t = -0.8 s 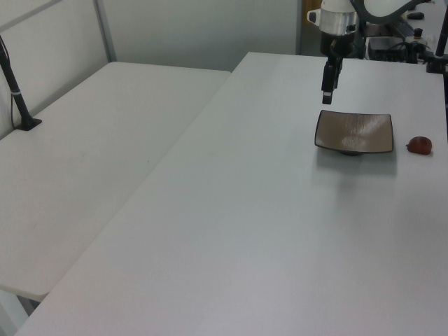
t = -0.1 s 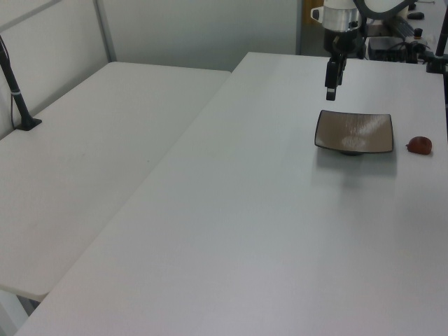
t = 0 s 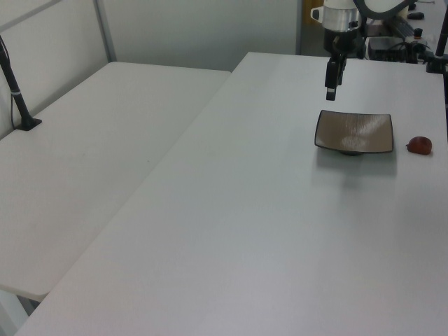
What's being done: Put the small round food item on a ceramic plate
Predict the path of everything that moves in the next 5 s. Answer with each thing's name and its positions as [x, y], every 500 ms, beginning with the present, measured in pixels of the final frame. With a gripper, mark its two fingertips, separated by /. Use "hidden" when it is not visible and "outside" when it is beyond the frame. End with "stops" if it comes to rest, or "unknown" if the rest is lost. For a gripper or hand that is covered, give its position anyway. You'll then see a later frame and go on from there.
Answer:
small round reddish-brown food item: [419, 146] [419, 146] [419, 146] [419, 146] [419, 146] [419, 146] [419, 146] [419, 145] [418, 141] [422, 113] [392, 92]
gripper: [337, 86]/[331, 101] [337, 85]/[330, 99] [359, 84]/[354, 99] [392, 91]/[390, 106] [411, 107]/[410, 124] [422, 118]/[420, 133] [421, 130]/[420, 145] [425, 137]/[423, 151] [424, 142]/[423, 145] [429, 115]/[429, 117] [399, 94]/[398, 96]

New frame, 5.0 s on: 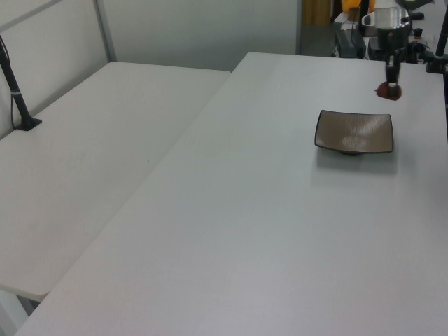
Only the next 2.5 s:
small round reddish-brown food item: [389, 91] [355, 115] [348, 134] [349, 140] stops
gripper: [394, 95]/[394, 96] [354, 118]/[353, 120] [349, 131]/[345, 141] [333, 108]/[322, 122] [327, 87]/[316, 100] [330, 95]/[325, 111]

